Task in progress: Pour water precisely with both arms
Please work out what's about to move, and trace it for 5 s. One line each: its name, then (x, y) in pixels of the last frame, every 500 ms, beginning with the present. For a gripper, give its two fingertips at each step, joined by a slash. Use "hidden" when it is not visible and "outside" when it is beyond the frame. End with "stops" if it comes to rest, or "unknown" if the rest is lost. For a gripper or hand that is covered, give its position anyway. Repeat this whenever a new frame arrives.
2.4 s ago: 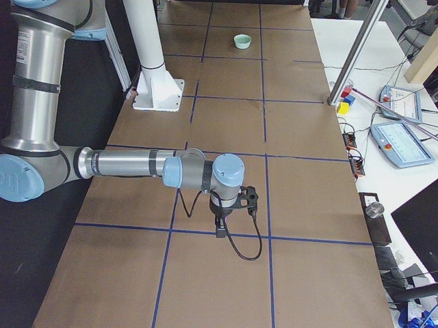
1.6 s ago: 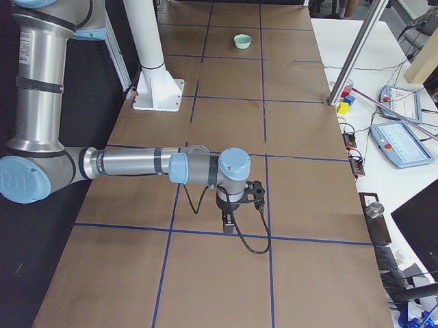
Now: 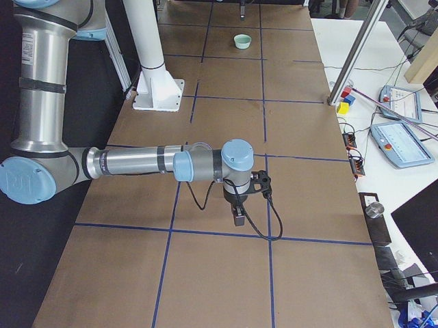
pale green bowl: (242, 42) (242, 42) (242, 42) (243, 42) (245, 43) (246, 51) (245, 67) (245, 83) (244, 93) stops
robot's left gripper: (242, 16)/(242, 22) (245, 25)/(245, 31) (245, 33)/(245, 38) (244, 36)/(244, 40) (245, 38)/(245, 39) (251, 43)/(251, 43) (251, 63)/(251, 63) (244, 82)/(244, 82) (244, 88)/(244, 88) (244, 87)/(245, 90) (247, 73)/(248, 80)

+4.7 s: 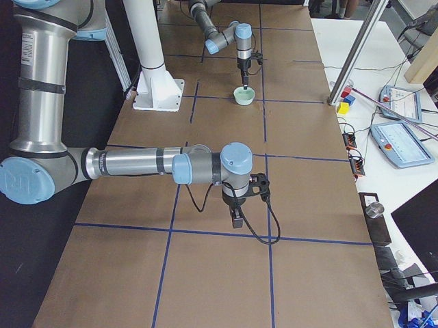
robot's left gripper: (245, 84)/(246, 89) (248, 62)/(249, 70) (255, 32)/(252, 39) (254, 1)/(251, 7) outside stops
robot's right gripper: (231, 201)/(236, 224) (234, 194)/(239, 217) (237, 180)/(241, 202) (237, 169)/(241, 191) (235, 155)/(238, 175) (233, 153)/(233, 172) (229, 159)/(227, 176) (225, 161)/(222, 178) (220, 170)/(217, 186) (219, 176)/(216, 192) (224, 180)/(220, 195)

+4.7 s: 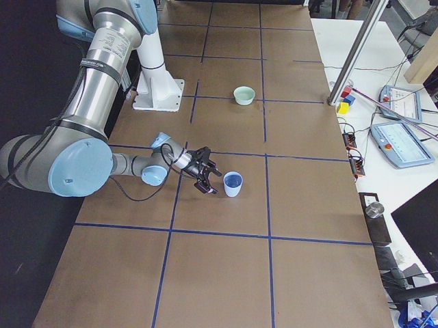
light blue cup: (233, 184) (233, 184) (233, 184) (233, 184) (233, 184) (233, 184) (235, 185) (238, 184) (241, 174) (245, 154) (249, 133)
robot's right gripper: (221, 177)/(217, 193) (225, 181)/(222, 196) (228, 181)/(224, 196) (229, 182)/(226, 197) (232, 181)/(228, 196) (236, 182)/(233, 197) (240, 183)/(236, 198) (243, 184)/(240, 196) (244, 175)/(243, 185) (247, 155)/(248, 163) (252, 131)/(255, 136)

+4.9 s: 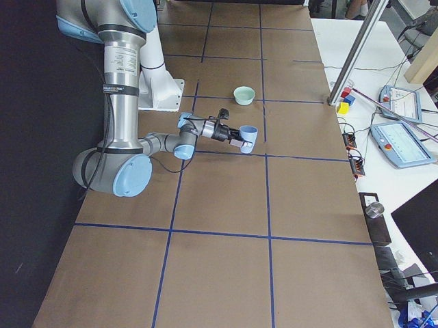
light blue cup: (248, 139) (252, 118) (257, 97) (256, 99) (250, 97) (248, 94) (249, 91) (249, 90) (249, 87) (250, 85) (254, 87)
robot's right gripper: (251, 139)/(253, 145) (257, 109)/(260, 110) (259, 96)/(263, 97) (257, 102)/(261, 101) (251, 101)/(254, 98) (249, 100)/(253, 94) (251, 97)/(254, 89) (251, 97)/(255, 89) (251, 93)/(255, 87) (251, 88)/(255, 87) (256, 86)/(259, 90)

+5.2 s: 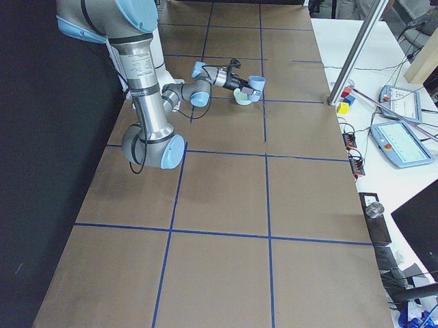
light blue cup: (256, 88) (256, 107) (251, 136) (247, 157) (244, 176) (238, 177) (233, 174) stops
robot's right gripper: (257, 90)/(260, 95) (257, 107)/(260, 115) (253, 134)/(255, 145) (248, 162)/(250, 175) (247, 177)/(248, 190) (242, 174)/(243, 187) (237, 171)/(238, 184) (237, 172)/(238, 185) (239, 172)/(239, 184) (239, 169)/(239, 183) (238, 163)/(240, 179)

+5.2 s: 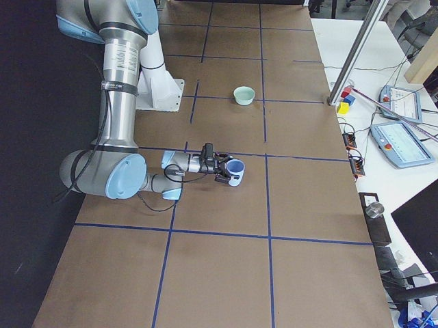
robot's left gripper: outside outside outside outside outside outside outside outside (255, 11)/(253, 17) (251, 35)/(251, 42) (244, 60)/(246, 68)
robot's right gripper: (238, 162)/(240, 177) (238, 161)/(239, 177) (236, 156)/(238, 173) (238, 154)/(241, 170) (257, 156)/(261, 174) (275, 165)/(280, 184) (268, 188)/(274, 208) (248, 201)/(255, 222) (234, 202)/(240, 224) stops

